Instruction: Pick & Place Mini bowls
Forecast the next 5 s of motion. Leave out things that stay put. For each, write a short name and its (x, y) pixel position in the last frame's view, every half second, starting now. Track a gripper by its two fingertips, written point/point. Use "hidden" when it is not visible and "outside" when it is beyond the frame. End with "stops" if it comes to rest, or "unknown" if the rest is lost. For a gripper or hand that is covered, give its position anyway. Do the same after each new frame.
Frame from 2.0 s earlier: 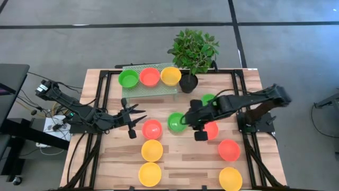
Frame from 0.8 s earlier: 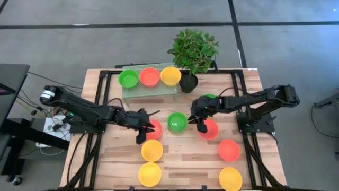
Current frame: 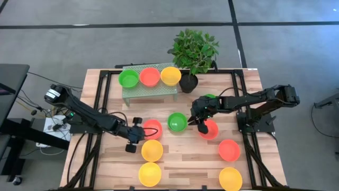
red mini bowl: (152, 129) (148, 126) (154, 118) (150, 93) (147, 73) (148, 73) (148, 74) (148, 75) stops
robot's left gripper: (145, 136)/(144, 139) (145, 136)/(145, 136) (151, 129)/(151, 129) (152, 100)/(152, 100) (148, 84)/(148, 84) (149, 82)/(149, 82) (148, 83)/(148, 83) (151, 82)/(151, 85) (152, 84)/(153, 88) (157, 115)/(156, 119) (157, 119)/(156, 123)
robot's right gripper: (188, 125)/(187, 122) (188, 125)/(187, 122) (188, 124)/(187, 122) (188, 124)/(187, 122) (188, 124)/(187, 121) (188, 124)/(187, 121) (188, 124)/(187, 121) (188, 124)/(187, 121) (188, 124)/(187, 121) (186, 128)/(185, 126) (181, 130)/(180, 127)

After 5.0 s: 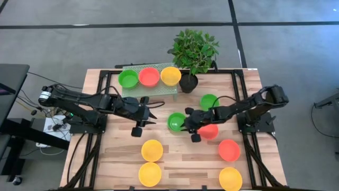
green mini bowl: (177, 122) (175, 120) (176, 121) (176, 120) (176, 119) (174, 119) (174, 119) (171, 121) (161, 116) (142, 98) (132, 85)
robot's left gripper: (157, 119)/(156, 123) (157, 119)/(156, 123) (157, 119)/(156, 123) (157, 119)/(156, 123) (165, 125)/(164, 129) (172, 126)/(171, 129) (171, 125)/(170, 128) (171, 127)/(171, 128) (163, 132)/(163, 132) (148, 116)/(148, 116) (129, 85)/(129, 86)
robot's right gripper: (181, 130)/(180, 127) (179, 132)/(178, 129) (180, 131)/(179, 128) (181, 128)/(181, 128) (174, 127)/(174, 127) (175, 127)/(175, 127) (174, 127)/(174, 127) stops

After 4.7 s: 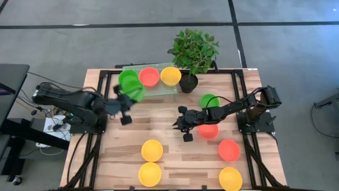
green mini bowl: (134, 91) (131, 82) (129, 76) (129, 77) stops
yellow mini bowl: (152, 151) (152, 151) (152, 151) (152, 151) (152, 151) (152, 151) (152, 151) (152, 151) (152, 151) (153, 148) (156, 145)
robot's left gripper: (138, 101)/(138, 101) (131, 84)/(131, 85) (133, 83)/(133, 84) (133, 83)/(134, 84) (137, 83)/(139, 87) (146, 100)/(147, 103) (147, 111)/(147, 114) stops
robot's right gripper: (173, 128)/(172, 126) (173, 128)/(172, 126) (173, 128)/(172, 126) (173, 128)/(172, 126) (173, 128)/(172, 126) (171, 132)/(170, 129) (170, 148)/(168, 142) (163, 154)/(160, 150) stops

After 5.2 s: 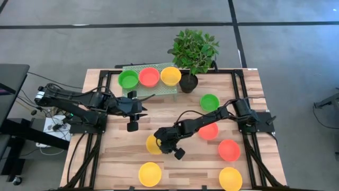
yellow mini bowl: (156, 144) (161, 124) (167, 93) (169, 80) (169, 73) (169, 74) (169, 75) stops
robot's left gripper: (147, 110)/(147, 114) (147, 110)/(147, 114) (150, 120)/(150, 123) stops
robot's right gripper: (163, 153)/(162, 152) (165, 133)/(165, 132) (167, 105)/(167, 105) (166, 89)/(166, 88) (166, 83)/(166, 83) (165, 83)/(165, 83) (165, 85)/(165, 82) (164, 101)/(164, 98) (184, 109)/(185, 107) (202, 106)/(203, 105) (202, 109)/(204, 106)

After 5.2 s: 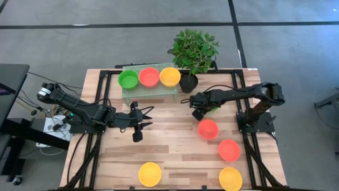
green mini bowl: (210, 103) (210, 103) (211, 103) (192, 110) (173, 117) (161, 121) (161, 121) (159, 122) (157, 122) stops
robot's left gripper: (152, 119)/(153, 123) (152, 119)/(153, 123) (152, 119)/(153, 123) (153, 123)/(153, 127) (158, 127)/(157, 131) (160, 130)/(159, 134) (157, 125)/(156, 129) (155, 127)/(154, 131) (155, 129)/(155, 132) (154, 133)/(154, 133) (153, 135)/(153, 135)
robot's right gripper: (202, 108)/(204, 106) (202, 110)/(204, 109) (203, 110)/(204, 110) (186, 119)/(186, 119) (171, 131)/(171, 131) (164, 131)/(164, 131) (165, 131)/(165, 131) (162, 133)/(162, 133) (160, 133)/(160, 133) (159, 132)/(159, 129) (168, 123)/(168, 120)

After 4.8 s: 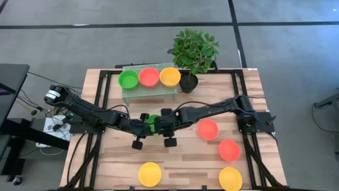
green mini bowl: (155, 124) (155, 119) (144, 101) (133, 84) (129, 76) stops
robot's left gripper: (153, 135)/(153, 135) (155, 129)/(155, 130) (143, 97)/(143, 97) (133, 86)/(133, 86) (133, 83)/(133, 83) (134, 83)/(134, 84) (139, 86)/(140, 89) (150, 116)/(150, 120) (152, 123)/(152, 127) stops
robot's right gripper: (162, 132)/(162, 128) (177, 121)/(177, 117) (182, 116)/(182, 113) (181, 115)/(181, 112) (181, 115)/(181, 111) (181, 115)/(181, 111) (181, 115)/(181, 111) (181, 115)/(181, 111) (186, 125)/(187, 122) (202, 139)/(203, 136) (204, 140)/(205, 137)

